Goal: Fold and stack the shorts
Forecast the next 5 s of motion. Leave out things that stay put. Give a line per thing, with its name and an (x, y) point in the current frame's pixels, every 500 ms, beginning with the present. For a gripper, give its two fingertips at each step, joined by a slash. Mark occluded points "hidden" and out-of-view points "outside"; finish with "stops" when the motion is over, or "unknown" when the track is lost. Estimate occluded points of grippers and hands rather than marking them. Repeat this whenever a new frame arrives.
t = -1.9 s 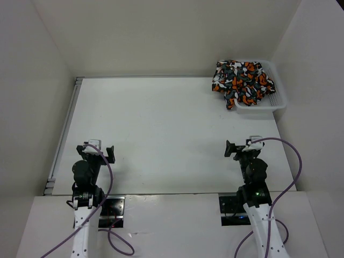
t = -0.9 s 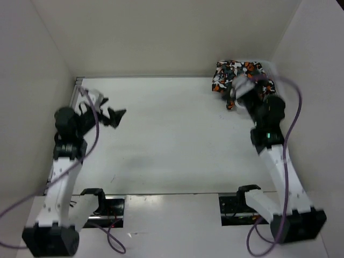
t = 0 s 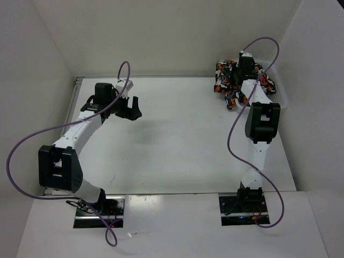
orange camouflage shorts: (242, 83) (242, 82) (239, 76) (185, 45) (153, 117) (154, 117) (153, 117) (152, 117) (135, 109) stops
robot's left gripper: (128, 110)/(141, 114) (128, 113)/(141, 117) (127, 111)/(140, 117) (113, 100)/(129, 105) (107, 110)/(123, 115) (133, 134)/(145, 140) (145, 140)/(146, 140) (141, 135)/(141, 135) (98, 109)/(109, 110) (103, 120)/(119, 122) (115, 101)/(130, 105)
robot's right gripper: (231, 79)/(235, 80) (237, 73)/(237, 73) (239, 47)/(239, 47) outside (161, 87)/(176, 80) (184, 114)/(195, 108) (174, 124)/(184, 118) (176, 122)/(176, 122) (195, 109)/(196, 108) (179, 119)/(189, 110) (169, 121)/(177, 114)

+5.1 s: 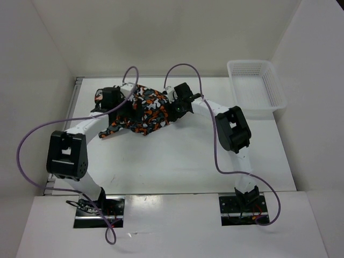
orange camouflage shorts: (133, 109) (134, 109) (136, 104) (147, 125) (148, 126) (147, 124) (135, 101) (122, 65) (122, 80) (131, 102) (150, 101)
robot's left gripper: (130, 109)/(144, 113) (134, 110)/(134, 110) (115, 110)/(126, 114) (116, 127)/(129, 129) (106, 137)/(120, 138) (114, 146)/(115, 146) (98, 91)/(98, 91) (58, 32)/(58, 32) outside (96, 39)/(96, 39) (115, 45)/(115, 45)
robot's right gripper: (169, 120)/(175, 116) (175, 114)/(175, 114) (185, 85)/(185, 85) (200, 133)/(200, 133) (200, 130)/(200, 130) (200, 130)/(200, 130) (198, 95)/(198, 95) (200, 35)/(200, 35) (217, 21)/(217, 21) (192, 76)/(192, 76) (202, 79)/(202, 79)

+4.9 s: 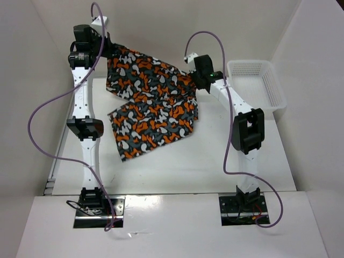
orange camouflage shorts: (150, 102) (152, 98) (154, 119) (155, 124) (153, 125) (152, 126) (150, 127) (148, 125) (146, 122) (145, 121) (147, 119)
robot's left gripper: (115, 48)/(115, 48) (117, 61)/(117, 61) (118, 122)/(118, 122) (121, 144)/(121, 144) (109, 153)/(117, 154) (108, 151)/(119, 151) (115, 157)/(118, 157) (118, 159)/(118, 159) (119, 158)/(119, 158) (120, 158)/(120, 158) (115, 156)/(115, 156)
robot's right gripper: (201, 83)/(201, 83) (207, 85)/(207, 85) (207, 94)/(207, 94) (207, 110)/(207, 110) (217, 115)/(223, 110) (203, 140)/(206, 138) (195, 131)/(200, 130) (189, 122)/(195, 121) (186, 115)/(194, 114) (186, 114)/(186, 114) (190, 113)/(190, 113)

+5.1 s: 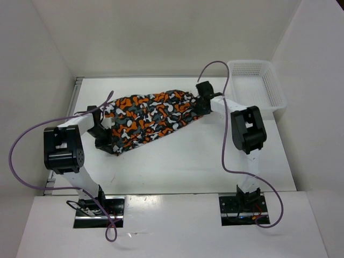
orange camouflage shorts: (148, 118) (161, 123) (161, 123) (161, 123) (162, 122) (164, 119) (167, 121) (167, 122) (169, 124) stops
robot's left gripper: (112, 153)/(112, 153) (116, 147)/(116, 147) (120, 147)/(120, 147) (118, 148)/(118, 148) (118, 142)/(118, 142) (131, 140)/(131, 140) (126, 160)/(129, 160) (122, 149)/(127, 149) (129, 134)/(136, 136) (129, 125)/(134, 126) (125, 100)/(132, 102)
robot's right gripper: (202, 114)/(202, 114) (209, 124)/(215, 122) (206, 119)/(214, 116) (201, 130)/(211, 127) (203, 125)/(203, 125) (212, 113)/(212, 113) (214, 126)/(226, 123) (212, 128)/(224, 125) (215, 128)/(215, 128) (219, 142)/(220, 142) (216, 142)/(225, 134)

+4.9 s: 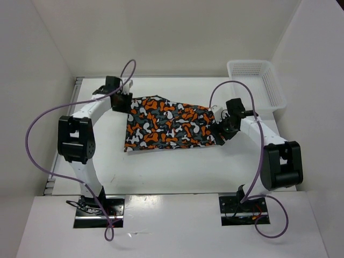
robot's left gripper: (124, 111)/(131, 112) (130, 105)/(138, 106) (134, 106)/(134, 106) (131, 102)/(131, 102) (131, 92)/(131, 92) (136, 106)/(141, 107) (142, 145)/(146, 148) (141, 144)/(146, 147) (140, 143)/(144, 145) (134, 144)/(139, 147) (168, 107)/(174, 110)
robot's right gripper: (217, 143)/(226, 135) (213, 140)/(223, 133) (218, 137)/(219, 136) (219, 135)/(219, 135) (218, 136)/(221, 134) (213, 135)/(225, 128) (214, 135)/(226, 129) (214, 140)/(226, 135) (214, 136)/(219, 133) (215, 131)/(216, 131) (217, 127)/(217, 127)

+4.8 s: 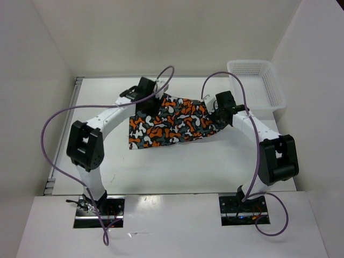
orange camouflage shorts: (170, 120) (172, 120) (172, 120) (172, 120) (176, 118) (182, 114) (179, 116) (171, 116) stops
robot's left gripper: (152, 113)/(158, 116) (178, 120)/(183, 124) (185, 115)/(192, 119) (179, 111)/(187, 116) (135, 117)/(145, 119) (151, 119)/(157, 122) (157, 117)/(159, 119) (151, 116)/(155, 117) (140, 113)/(147, 115) (146, 102)/(159, 107) (154, 116)/(159, 119)
robot's right gripper: (216, 127)/(217, 126) (218, 127)/(218, 127) (218, 128)/(218, 128) (219, 128)/(219, 128) (222, 115)/(223, 115) (227, 111)/(227, 111) (194, 103)/(194, 102) (174, 119)/(175, 115) (150, 114)/(156, 101) (189, 126)/(197, 115) (189, 136)/(197, 125)

